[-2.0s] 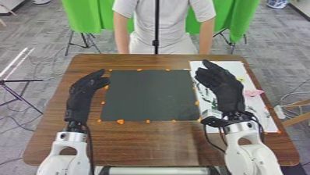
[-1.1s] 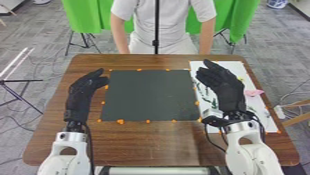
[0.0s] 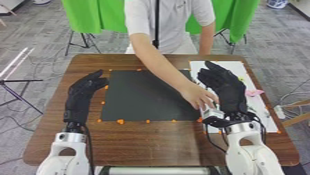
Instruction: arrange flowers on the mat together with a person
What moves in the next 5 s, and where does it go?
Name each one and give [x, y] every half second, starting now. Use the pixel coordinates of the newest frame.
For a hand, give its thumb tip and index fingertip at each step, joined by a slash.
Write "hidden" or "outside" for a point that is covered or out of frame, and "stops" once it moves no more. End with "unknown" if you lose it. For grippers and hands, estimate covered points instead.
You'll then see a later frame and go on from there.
green leafy sprig: [214, 103] [193, 99] [159, 98] [124, 103] [122, 107] stops
right black-gloved robot hand: [198, 76]/[206, 62] [198, 77]/[206, 62] [198, 77]/[206, 62] [198, 76]/[207, 62] [198, 76]/[207, 61] [200, 75]/[208, 60] [204, 72]/[214, 58] [219, 81]/[230, 68] [240, 97]/[252, 85] [261, 113]/[275, 103] [248, 115]/[263, 105]
human hand: [217, 101]/[214, 108] [195, 92]/[194, 98] [161, 88]/[160, 93] [130, 93]/[127, 99] [131, 96]/[123, 102] [132, 93]/[120, 98] outside outside outside outside outside

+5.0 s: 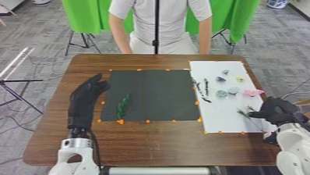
branched stem with buds: [253, 118] [253, 118] [244, 100] [199, 84] [168, 88] [153, 95] [148, 99] [146, 102] stops
left black-gloved robot hand: [109, 85]/[101, 74] [103, 85]/[99, 73] [99, 86]/[93, 74] [93, 90]/[88, 79] [94, 90]/[89, 80] [96, 91]/[92, 80] [97, 91]/[93, 80] stops
right black-gloved robot hand: [248, 115]/[263, 105] [252, 117]/[260, 112] [245, 99]/[252, 95] [195, 82]/[202, 78] [167, 88]/[174, 84] [154, 94]/[160, 90] [149, 97]/[154, 92] [146, 99]/[151, 94] [144, 99]/[152, 90] [189, 74]/[186, 63] [218, 79]/[234, 60]

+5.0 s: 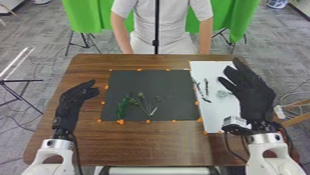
dark forked sprig: [202, 90] [202, 90] [194, 94] [185, 99] [176, 104] [174, 104] [173, 105] stops
right black-gloved robot hand: [218, 79]/[234, 60] [212, 87]/[229, 68] [212, 87]/[227, 69] [211, 87]/[226, 70] [211, 87]/[224, 71] [210, 88]/[223, 72] [209, 89]/[222, 73] [209, 89]/[219, 73] [211, 88]/[213, 71] [211, 85]/[215, 76] [215, 91]/[220, 85]
human hand: outside [140, 39]/[137, 44] [152, 57]/[149, 63] [163, 75]/[160, 81] [174, 93]/[171, 100] [160, 76]/[157, 82] [146, 60]/[143, 64] outside outside outside outside

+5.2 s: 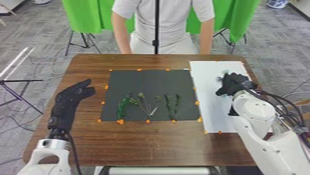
light blue flower: [221, 94] [209, 84] [197, 75] [173, 70] [113, 80] hidden hidden [114, 105] stops
left black-gloved robot hand: [95, 90]/[90, 80] [90, 91]/[85, 80] [85, 92]/[79, 81] [80, 93]/[73, 82] [75, 94]/[67, 83] [78, 92]/[70, 81] [80, 91]/[72, 81] [80, 92]/[72, 80] [79, 93]/[71, 82] [80, 95]/[73, 84] [88, 92]/[81, 81]
right black-gloved robot hand: [217, 94]/[222, 88] [205, 84]/[210, 79] [194, 75]/[197, 70] [171, 70]/[172, 65] [112, 85]/[108, 77] [107, 100]/[101, 91] [109, 104]/[104, 95] [109, 104]/[104, 92] [120, 86]/[115, 73] [172, 36]/[170, 21] [185, 54]/[189, 38]

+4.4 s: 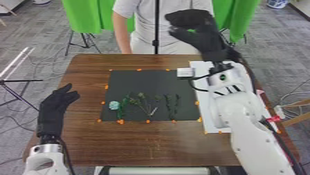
light blue flower: hidden hidden hidden hidden hidden [177, 74] [154, 81] [130, 87] [125, 88] stops
left black-gloved robot hand: [79, 95]/[71, 85] [87, 92]/[79, 82] [94, 89]/[88, 79] [102, 87]/[96, 76] [101, 87]/[95, 77] [100, 88]/[94, 77] [98, 88]/[92, 77] [96, 88]/[89, 78] [95, 89]/[87, 78] stops
right black-gloved robot hand: [170, 32]/[166, 17] [183, 50]/[185, 35] [196, 68]/[204, 53] [209, 86]/[223, 70] [210, 86]/[223, 71] [210, 86]/[222, 71] [209, 87]/[222, 72] [208, 87]/[221, 72] [222, 84]/[230, 70] [239, 79]/[243, 67] [251, 88]/[253, 77]
human hand: outside outside outside [207, 78]/[205, 87] [194, 73]/[194, 79] [178, 67]/[179, 71] [159, 60]/[159, 64] [140, 53]/[138, 56] outside outside outside

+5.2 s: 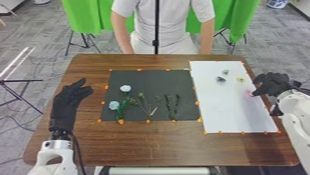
pink flower: [253, 93] [250, 94] [244, 87] [210, 59] [147, 73] [133, 88] [131, 90] [136, 94] [139, 96] stops
right black-gloved robot hand: [252, 94]/[254, 82] [250, 96]/[251, 86] [245, 91]/[244, 83] [213, 64]/[212, 56] [153, 76]/[149, 67] [138, 89]/[132, 81] [136, 91]/[130, 83] [140, 94]/[134, 87] [144, 96]/[135, 87] [165, 81]/[156, 69] [199, 57]/[191, 40]

